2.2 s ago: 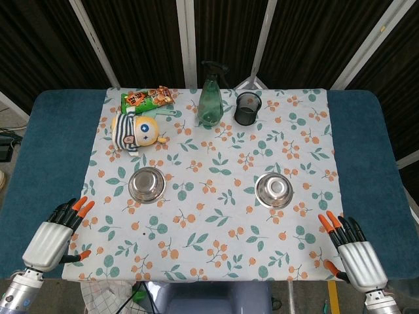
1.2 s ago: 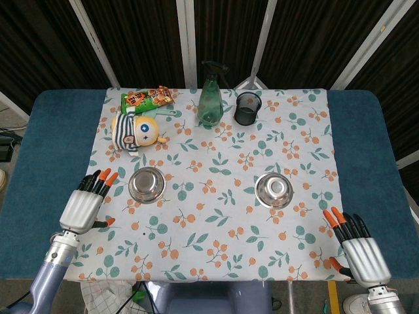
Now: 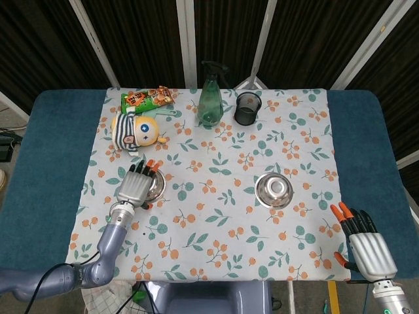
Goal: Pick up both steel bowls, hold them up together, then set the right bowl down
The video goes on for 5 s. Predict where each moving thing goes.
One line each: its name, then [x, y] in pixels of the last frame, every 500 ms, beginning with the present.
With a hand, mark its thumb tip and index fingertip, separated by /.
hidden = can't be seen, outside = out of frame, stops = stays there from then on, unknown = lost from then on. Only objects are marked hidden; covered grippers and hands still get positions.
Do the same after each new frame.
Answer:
steel bowl: [147, 185] [147, 185] [147, 186] [147, 187] [149, 188] [155, 188] [158, 190] [156, 194] [153, 198] [158, 211] [164, 217]
left robot hand: [151, 205]/[158, 164] [151, 205]/[158, 164] [153, 206]/[159, 166] [154, 207]/[157, 173] [154, 208]/[159, 174] [160, 207]/[166, 174] [162, 209]/[169, 175] [159, 214]/[167, 178] [155, 218]/[164, 183] [158, 232]/[171, 196] [165, 238]/[178, 202]
right robot hand: [335, 253]/[331, 205] [335, 254]/[331, 206] [334, 255]/[330, 207] [334, 256]/[329, 208] [333, 257]/[329, 209] [329, 253]/[325, 206] [322, 243]/[316, 198] [306, 232]/[296, 188] [284, 220]/[269, 179] [263, 211]/[247, 171] [274, 201]/[259, 163]

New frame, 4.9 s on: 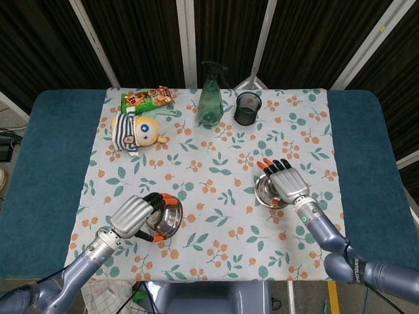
steel bowl: [164, 217] [168, 219] [169, 220] [170, 220] [169, 219] [169, 219] [169, 219] [171, 216] [174, 211] [172, 206] [168, 203]
steel bowl: [274, 190] [274, 190] [274, 190] [274, 190] [274, 190] [274, 191] [276, 190] [279, 185] [282, 174] [276, 173] [257, 186]
left robot hand: [164, 237]/[177, 201] [169, 240]/[182, 205] [169, 240]/[184, 205] [170, 241]/[185, 205] [169, 240]/[183, 205] [169, 240]/[183, 205] [169, 239]/[183, 204] [171, 238]/[185, 201] [174, 233]/[186, 196] [173, 229]/[182, 190] [170, 228]/[177, 187]
right robot hand: [272, 201]/[257, 162] [283, 203]/[269, 165] [287, 206]/[273, 169] [284, 206]/[271, 168] [280, 207]/[267, 170] [280, 204]/[270, 171] [282, 203]/[272, 171] [285, 199]/[279, 166] [286, 188]/[286, 156] [279, 186]/[283, 159] [261, 197]/[264, 174]

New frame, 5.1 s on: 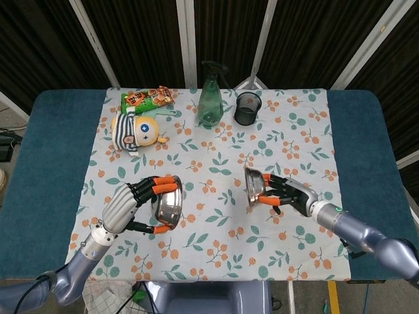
steel bowl: [168, 203] [175, 206] [184, 211] [188, 213] [187, 213] [186, 211] [185, 208] [191, 209] [196, 210] [194, 211] [188, 210]
steel bowl: [255, 188] [229, 196] [214, 200] [208, 199] [212, 195] [217, 196] [221, 199] [209, 214] [208, 213] [219, 207] [238, 201]
left robot hand: [170, 228]/[177, 186] [177, 229]/[186, 190] [185, 235]/[196, 196] [188, 236]/[199, 199] [187, 236]/[199, 200] [186, 234]/[198, 198] [186, 232]/[198, 195] [190, 232]/[202, 195] [195, 233]/[206, 196] [194, 235]/[206, 198] [189, 233]/[202, 197]
right robot hand: [259, 198]/[262, 177] [233, 207]/[237, 184] [218, 212]/[223, 190] [210, 216]/[217, 195] [213, 214]/[222, 192] [220, 212]/[229, 192] [226, 213]/[234, 194] [213, 233]/[221, 207] [212, 232]/[220, 206] [224, 223]/[232, 200] [243, 215]/[248, 192]

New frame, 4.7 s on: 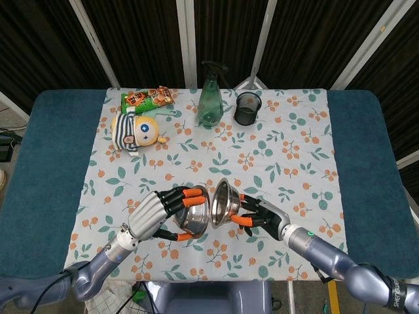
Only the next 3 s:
steel bowl: [192, 212] [186, 208] [182, 207] [179, 210] [171, 216] [160, 222] [160, 224]
steel bowl: [225, 203] [247, 199] [255, 206] [246, 222] [238, 232] stops
left robot hand: [192, 235]/[206, 200] [186, 231]/[199, 196] [182, 230]/[195, 194] [178, 232]/[192, 197] [169, 236]/[185, 203] [158, 240]/[174, 207] [155, 242]/[173, 201]
right robot hand: [231, 218]/[238, 197] [251, 213]/[255, 188] [263, 218]/[263, 196] [264, 225]/[264, 211] [263, 223]/[264, 209] [270, 221]/[265, 179] [272, 221]/[267, 179]

